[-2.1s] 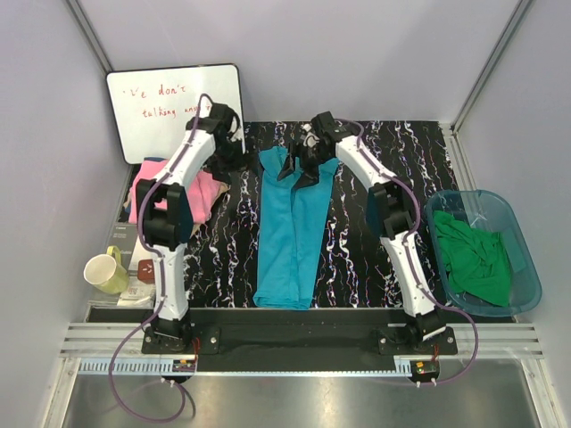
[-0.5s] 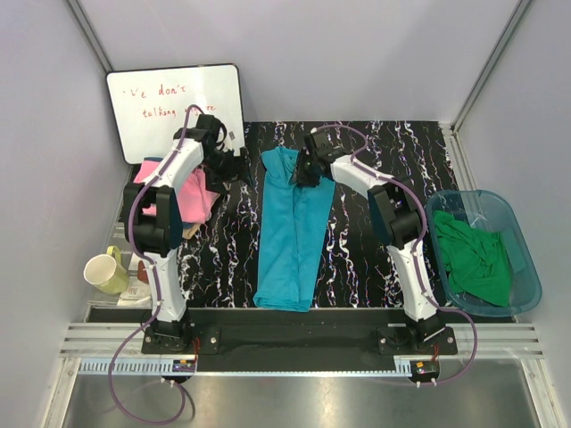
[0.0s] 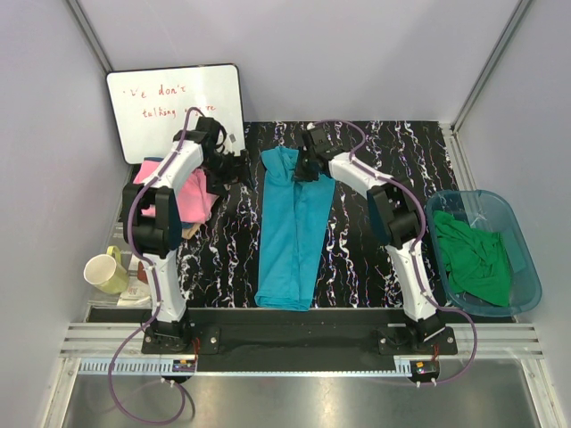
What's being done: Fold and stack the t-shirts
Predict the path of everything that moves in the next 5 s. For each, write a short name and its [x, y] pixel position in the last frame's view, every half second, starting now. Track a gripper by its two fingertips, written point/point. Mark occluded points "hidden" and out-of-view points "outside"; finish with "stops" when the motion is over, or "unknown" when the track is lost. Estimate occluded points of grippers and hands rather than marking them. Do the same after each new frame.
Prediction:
robot's left gripper: [228, 196]/[253, 189] [229, 197]/[254, 190] [230, 197]/[255, 190] [231, 201]/[256, 194] [245, 214]/[270, 209] stops
robot's right gripper: [293, 179]/[293, 179] [289, 179]/[289, 179] [310, 176]/[310, 176] [312, 189]/[326, 193] [303, 163]/[327, 166] [300, 163]/[314, 165] [302, 155]/[308, 156] [302, 157]/[309, 158] [304, 165]/[306, 166] [306, 161]/[306, 161] [322, 150]/[322, 150]

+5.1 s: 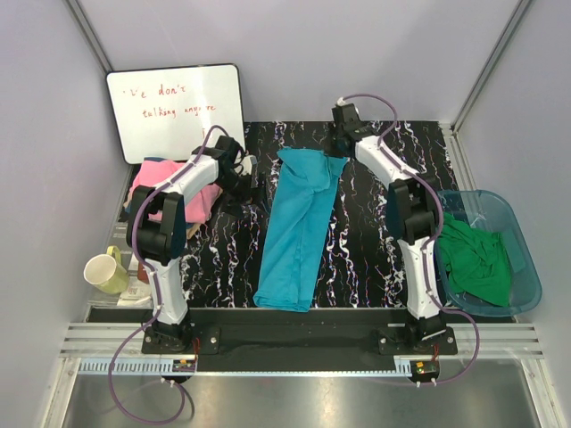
teal t-shirt: [299, 226] [301, 227] [301, 227] [301, 228] [303, 213] [304, 207] [306, 206] [306, 206] [306, 204] [309, 189] [312, 181]
robot's left gripper: [245, 217]/[269, 213] [245, 217]/[269, 213] [248, 220]/[273, 217] [249, 218]/[273, 215] [249, 218]/[273, 215] [249, 227]/[273, 222] [253, 262]/[270, 254] [269, 282]/[276, 279] [275, 280]/[275, 280] [278, 242]/[278, 242] [292, 220]/[292, 220]
robot's right gripper: [328, 154]/[328, 154] [337, 174]/[346, 176] [321, 169]/[334, 171] [317, 204]/[317, 204] [309, 175]/[309, 175] [321, 179]/[350, 180] [324, 262]/[344, 279] [307, 268]/[319, 281] [296, 278]/[296, 278] [300, 259]/[300, 259] [320, 226]/[320, 226]

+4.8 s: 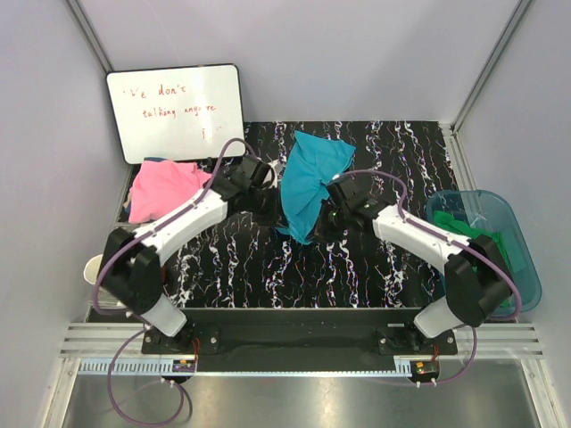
teal t-shirt: [312, 180] [311, 183] [314, 179] [316, 177] [315, 171] [313, 167] [314, 167] [318, 168] [319, 169] [319, 170] [309, 195]
robot's left gripper: [287, 226]/[287, 225] [299, 203]/[299, 203] [274, 190]/[300, 188] [262, 217]/[289, 216] [275, 215]/[294, 213] [272, 217]/[293, 215] [268, 207]/[293, 205] [265, 203]/[285, 198] [280, 202]/[294, 197] [298, 208]/[298, 208] [291, 238]/[291, 238]
robot's right gripper: [309, 239]/[309, 239] [320, 213]/[320, 213] [323, 195]/[325, 196] [322, 177]/[346, 186] [317, 201]/[317, 201] [306, 168]/[306, 168] [315, 176]/[315, 176] [323, 165]/[338, 173] [329, 201]/[343, 210] [335, 211]/[335, 211] [335, 234]/[335, 234]

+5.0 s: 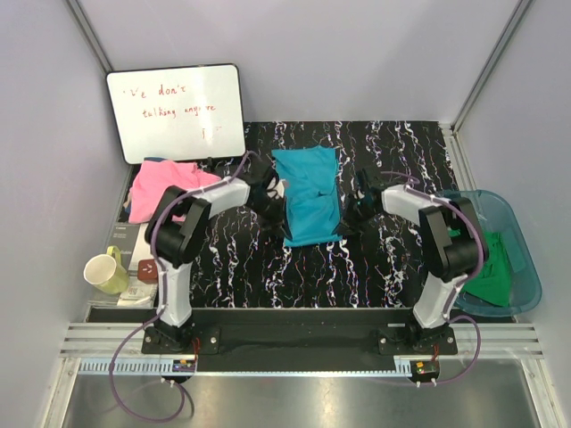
teal t-shirt: [310, 194] [307, 199] [299, 201] [289, 180] [287, 178] [287, 177] [287, 177] [288, 177] [301, 164] [305, 161] [298, 176]
robot's left gripper: [291, 239]/[291, 239] [285, 239]/[285, 239] [293, 202]/[293, 202] [276, 170]/[276, 170] [257, 179]/[277, 167] [254, 176]/[274, 165] [229, 183]/[251, 171] [218, 188]/[240, 176] [221, 198]/[243, 187] [257, 173]/[278, 165] [252, 176]/[274, 167]
robot's right gripper: [335, 234]/[335, 234] [332, 230]/[332, 230] [318, 183]/[319, 183] [311, 156]/[313, 157] [311, 147]/[317, 150] [315, 142]/[322, 147] [260, 154]/[260, 154] [266, 164]/[266, 164] [290, 145]/[290, 145] [291, 131]/[291, 131] [294, 184]/[294, 184]

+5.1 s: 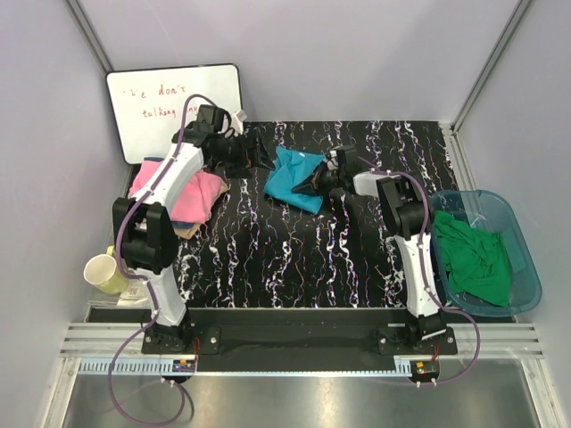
teal t-shirt: [296, 179] [282, 231] [284, 232] [290, 229] [282, 213] [257, 194] [222, 180] [189, 174] [178, 186] stops
robot's left gripper: [252, 176]/[274, 167] [245, 197]/[268, 189] [237, 235]/[261, 228] [257, 236]/[279, 230] [267, 222]/[268, 222] [242, 181]/[242, 181] [203, 173]/[204, 173] [167, 170]/[168, 170] [148, 203]/[159, 196] [148, 171]/[157, 164] [216, 196]/[216, 196]
robot's right gripper: [293, 192]/[293, 192] [290, 247]/[290, 247] [287, 235]/[287, 235] [287, 233]/[287, 233] [284, 227]/[285, 228] [290, 197]/[301, 207] [296, 209]/[308, 218] [297, 213]/[309, 222] [298, 209]/[310, 219] [300, 213]/[313, 224] [300, 216]/[314, 227]

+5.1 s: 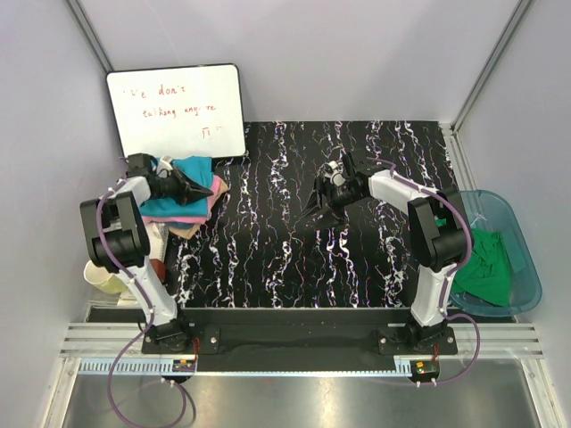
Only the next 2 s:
robot's left gripper: [212, 192]/[212, 192] [188, 179]/[188, 179] [224, 194]/[224, 194] [225, 203]/[225, 203] [211, 151]/[238, 147]
robot's right gripper: [301, 217]/[314, 228] [302, 222]/[316, 233] [300, 218]/[315, 230] [302, 223]/[316, 234] [321, 203]/[344, 211]

